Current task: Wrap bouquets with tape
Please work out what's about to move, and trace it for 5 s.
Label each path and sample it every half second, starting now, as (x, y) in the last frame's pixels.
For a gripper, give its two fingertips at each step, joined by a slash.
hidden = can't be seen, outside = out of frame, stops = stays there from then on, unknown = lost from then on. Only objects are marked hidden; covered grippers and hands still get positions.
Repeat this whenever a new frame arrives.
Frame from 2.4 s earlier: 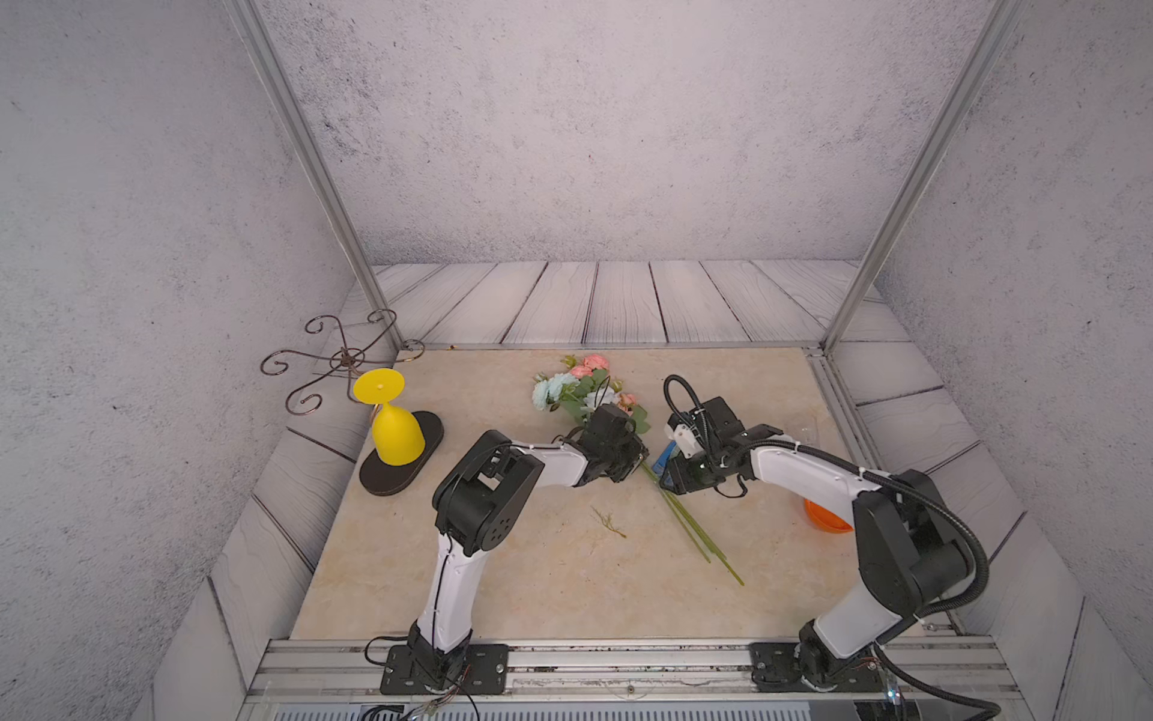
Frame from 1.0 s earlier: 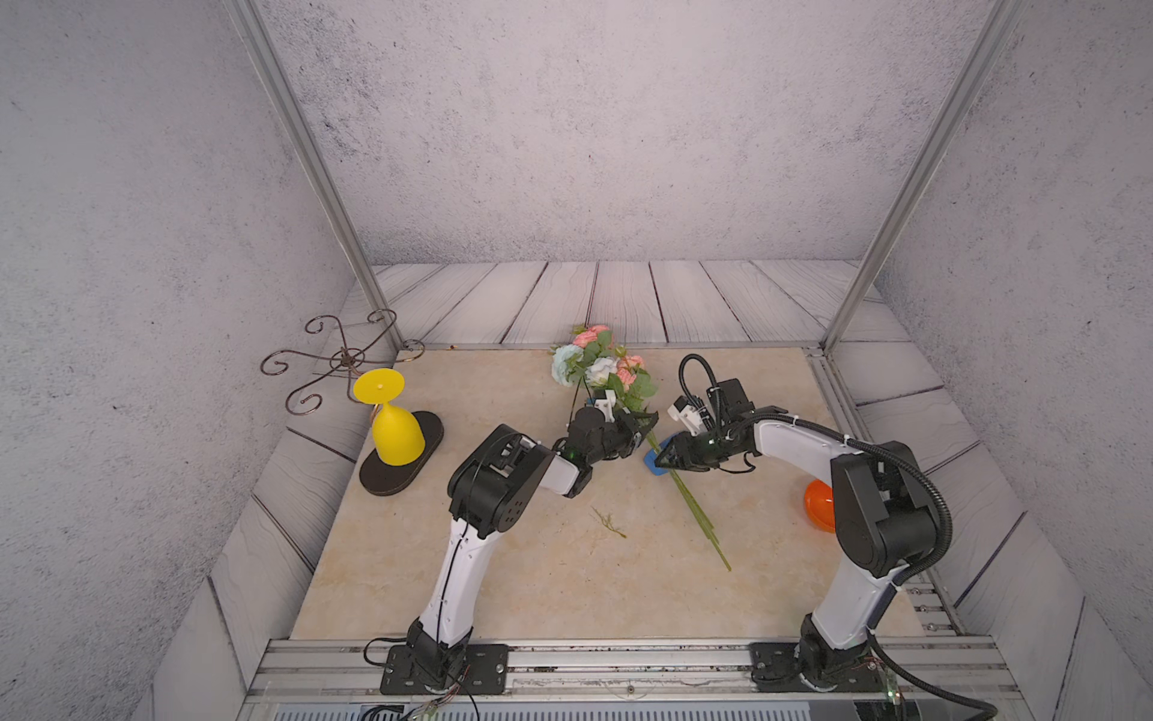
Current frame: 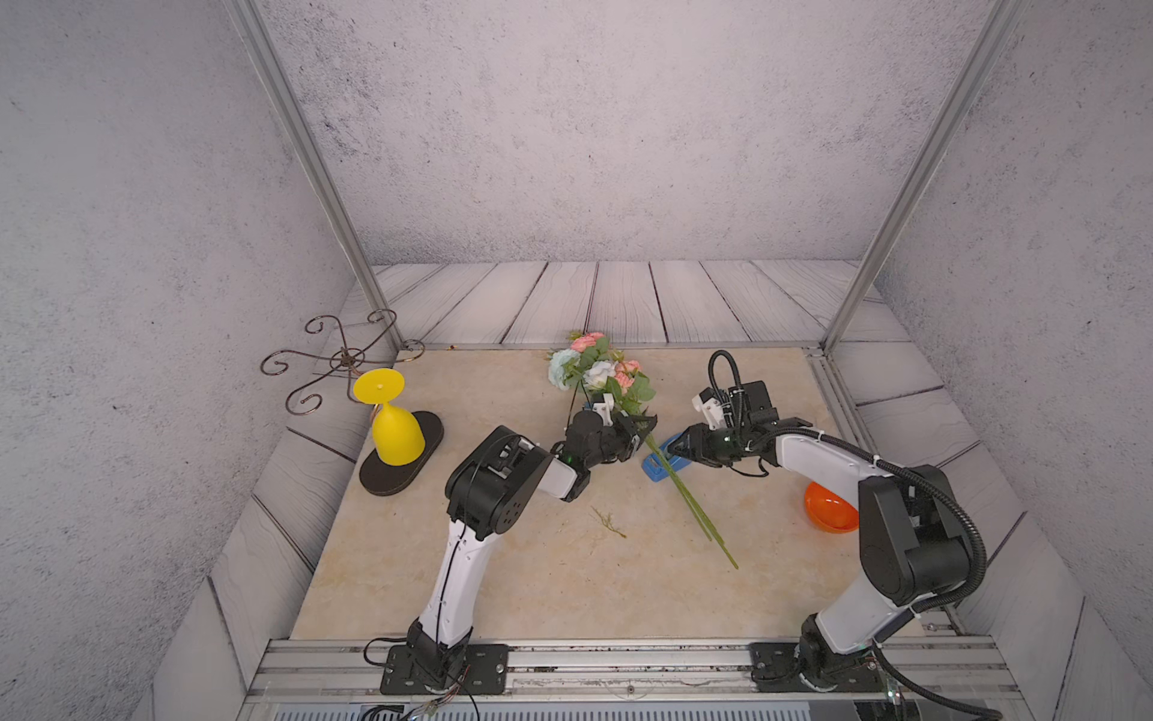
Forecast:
robot's right gripper: (668, 450)/(680, 454) (654, 458)/(665, 461) (657, 472)/(658, 472) (662, 471)/(663, 470) (659, 466)/(661, 466) (655, 471)/(668, 466) (655, 453)/(669, 459) (649, 450)/(659, 458) (656, 457)/(667, 469) (651, 452)/(652, 453) (669, 454)/(671, 454)

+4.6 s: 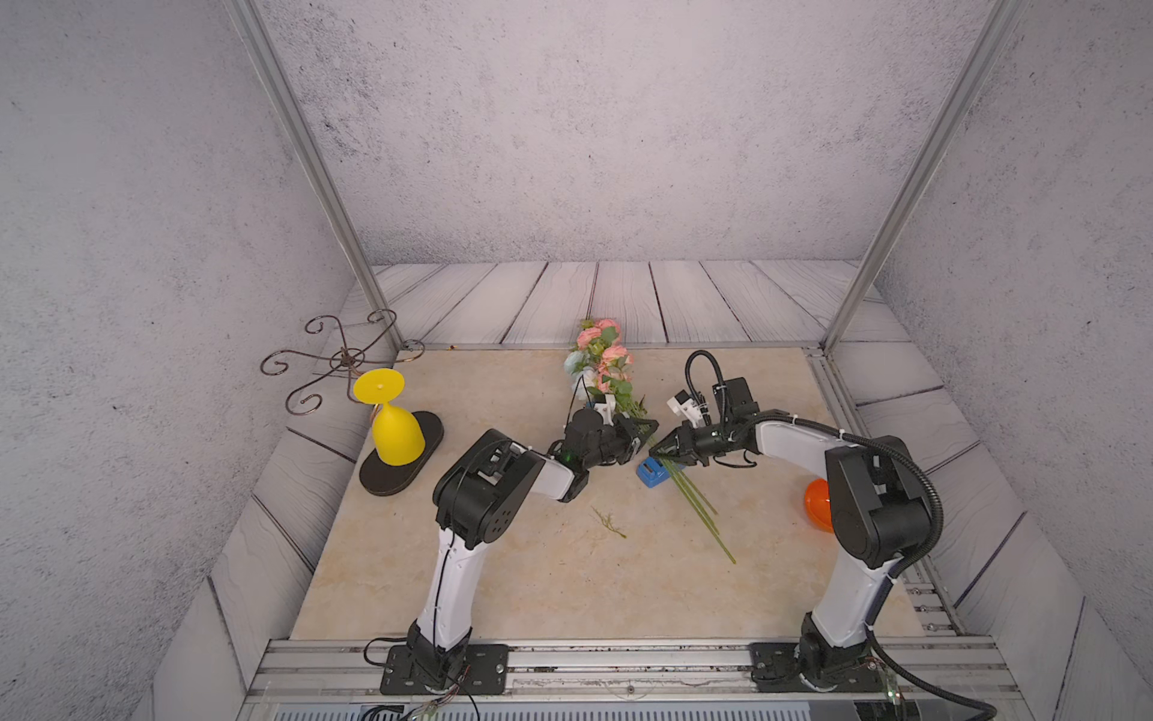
robot's right gripper: (652, 453)/(654, 454) (667, 456)/(670, 456) (665, 460)/(668, 459) (664, 462)/(689, 461) (655, 454)/(663, 460) (664, 460)/(665, 460) (671, 467)/(673, 466) (663, 471)/(682, 467) (659, 448)/(666, 454) (664, 454)/(666, 454) (666, 473)/(668, 473)

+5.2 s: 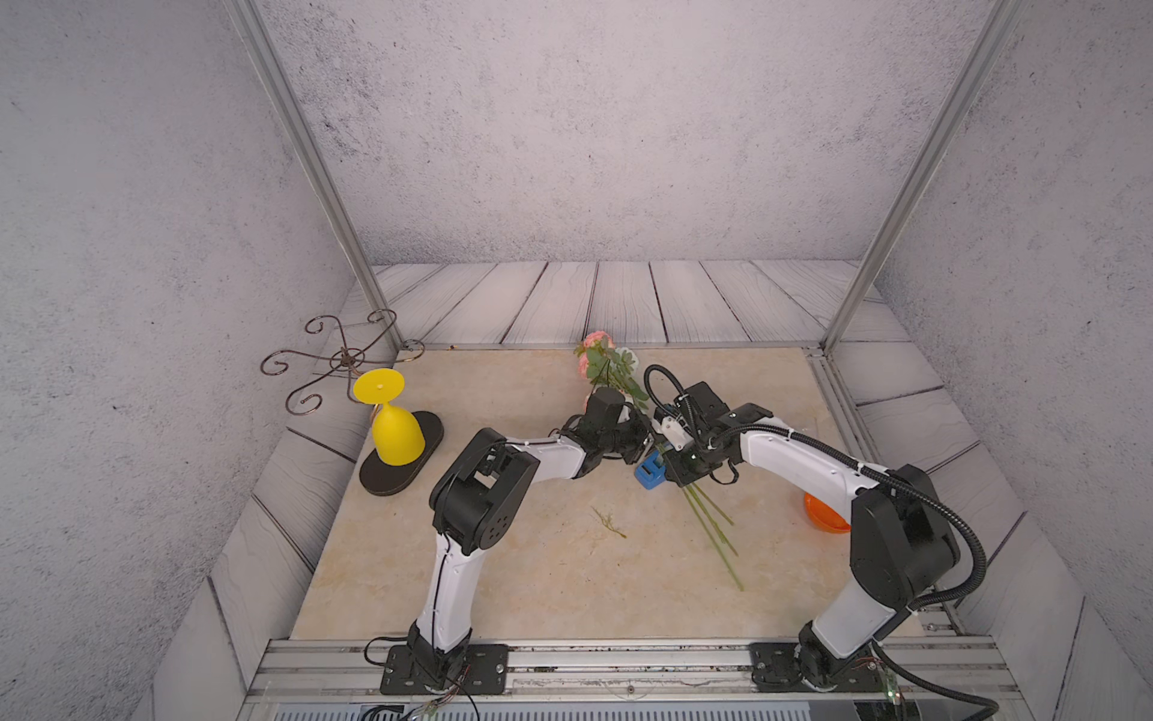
artificial flower bouquet: (643, 431) (648, 413) (646, 415) (646, 427) (647, 431) (645, 416) (641, 406) (640, 401) (641, 412) (639, 429) (636, 438)
robot's left gripper: (669, 435)/(670, 433) (675, 414)/(676, 412) (671, 413)/(672, 411) (667, 441)/(673, 433) (673, 438)/(674, 436) (673, 423)/(674, 420) (671, 410)/(672, 408) (666, 410)/(667, 408) (663, 430)/(670, 420) (666, 448)/(673, 438) (672, 433)/(673, 431)
robot's right gripper: (666, 477)/(671, 474) (665, 458)/(680, 464) (660, 452)/(660, 452) (666, 469)/(668, 469) (668, 471)/(670, 469) (674, 467)/(700, 465) (663, 443)/(672, 458) (656, 444)/(656, 445) (670, 448)/(671, 449) (667, 466)/(669, 465) (655, 474)/(672, 465)

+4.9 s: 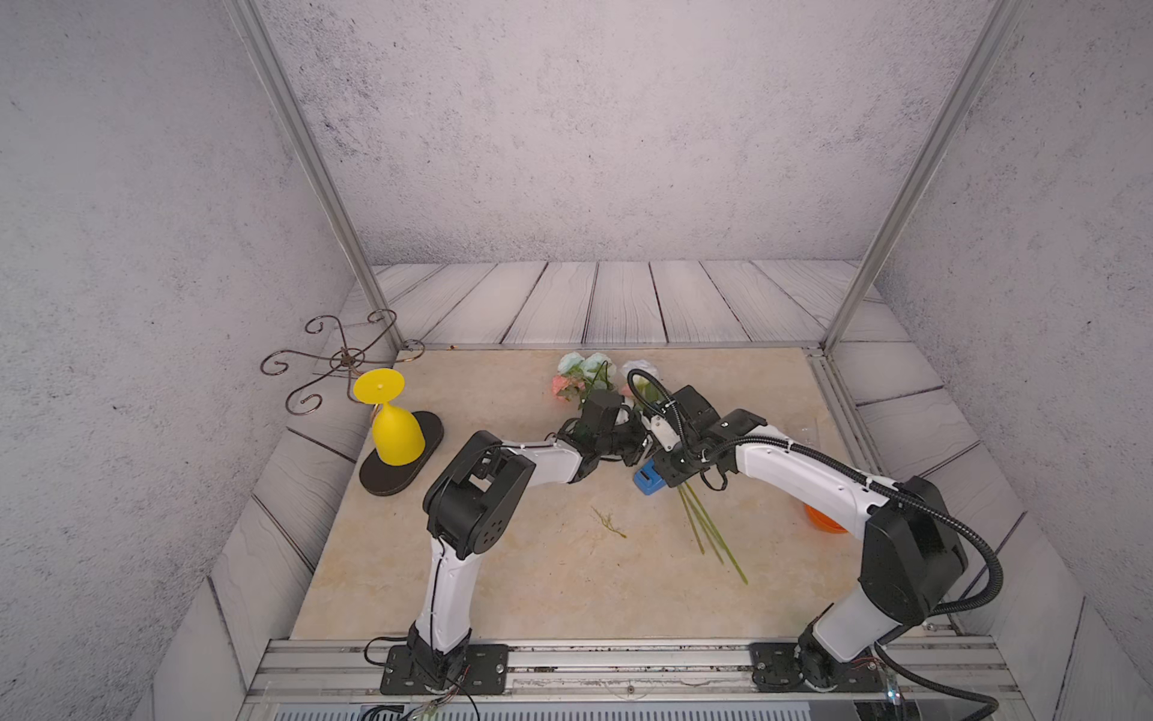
robot's left gripper: (671, 437)/(672, 434) (670, 422)/(671, 420) (668, 408)/(669, 407) (665, 417)/(666, 415) (662, 433)/(667, 426) (664, 451)/(671, 442) (665, 450)/(666, 447) (664, 453)/(665, 451) (665, 434)/(666, 433) (662, 432)/(662, 430) (650, 458)/(656, 451)
robot's right gripper: (658, 471)/(670, 464) (663, 458)/(685, 465) (652, 452)/(656, 467) (652, 450)/(653, 452) (658, 459)/(660, 459) (663, 476)/(665, 475) (660, 477)/(662, 476) (664, 462)/(686, 462) (654, 461)/(665, 470) (650, 461)/(651, 463) (646, 479)/(648, 479)

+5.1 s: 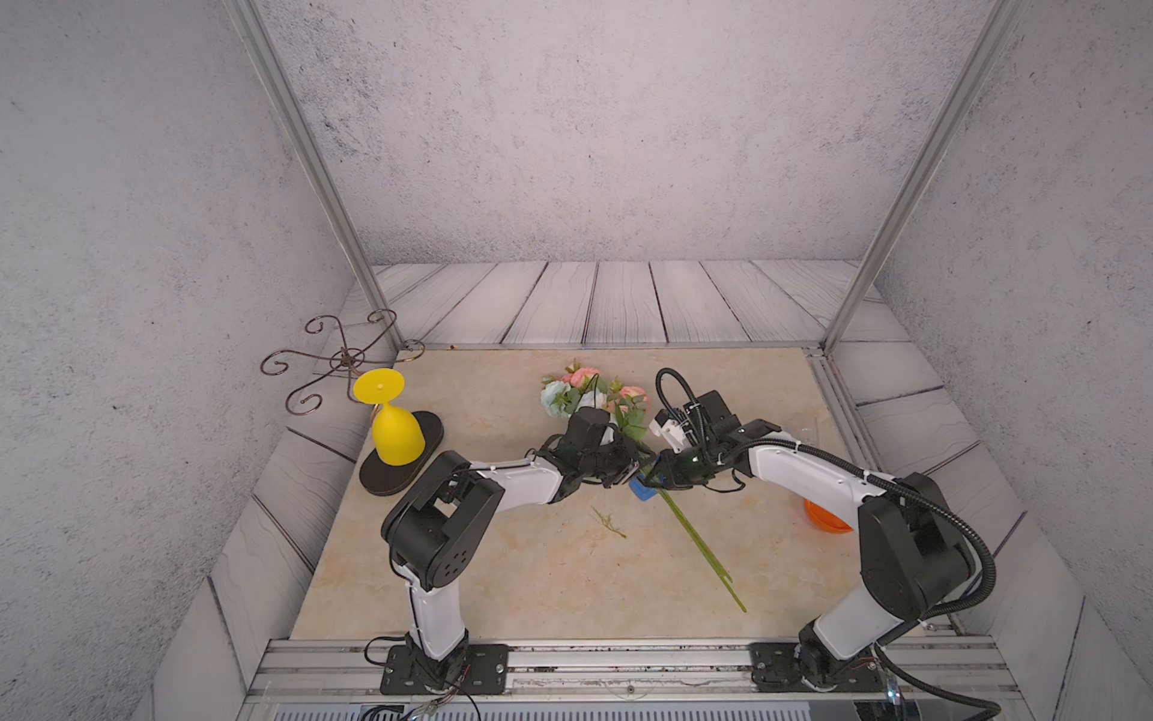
artificial flower bouquet: (627, 456) (629, 458) (627, 465) (618, 469) (607, 477) (602, 480) (602, 478) (603, 476) (605, 474) (589, 472) (579, 418)
robot's left gripper: (650, 463)/(657, 457) (657, 469)/(661, 466) (651, 480)/(654, 477) (638, 489)/(640, 487) (625, 502)/(628, 500) (619, 504)/(622, 502) (619, 505)/(622, 504) (622, 501)/(624, 500) (621, 499)/(624, 498) (606, 510)/(608, 509) (605, 441)/(607, 440)
robot's right gripper: (646, 483)/(649, 483) (649, 486)/(651, 485) (645, 497)/(663, 493) (662, 468)/(679, 470) (666, 474)/(678, 476) (663, 478)/(675, 479) (663, 479)/(674, 481) (652, 482)/(662, 482) (640, 488)/(645, 488) (639, 487)/(645, 487) (624, 466)/(641, 467)

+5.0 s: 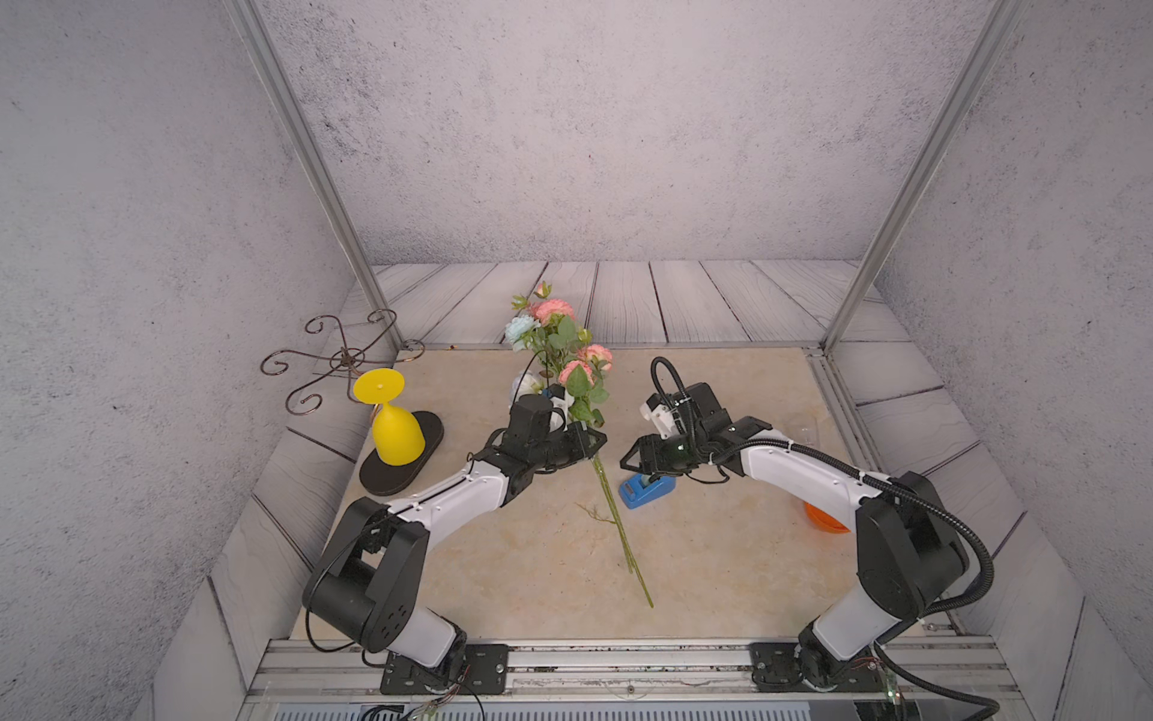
artificial flower bouquet: (578, 415) (571, 382) (573, 389) (593, 420) (603, 445) (590, 454) (542, 454) (531, 446) (527, 435) stops
robot's left gripper: (603, 439)/(606, 438) (604, 406)/(606, 405) (601, 407)/(603, 406) (603, 437)/(613, 432) (613, 454)/(618, 451) (597, 457)/(599, 455) (549, 467)/(551, 466) (535, 460)/(538, 458) (520, 445)/(533, 437) (464, 414)/(507, 403) (437, 462)/(482, 458)
robot's right gripper: (621, 465)/(639, 466) (590, 436)/(598, 442) (588, 438)/(590, 439) (609, 459)/(611, 458) (612, 479)/(615, 478) (595, 485)/(598, 484) (546, 490)/(548, 489) (547, 489)/(568, 488) (595, 448)/(618, 447) (679, 416)/(721, 410) (761, 450)/(809, 453)

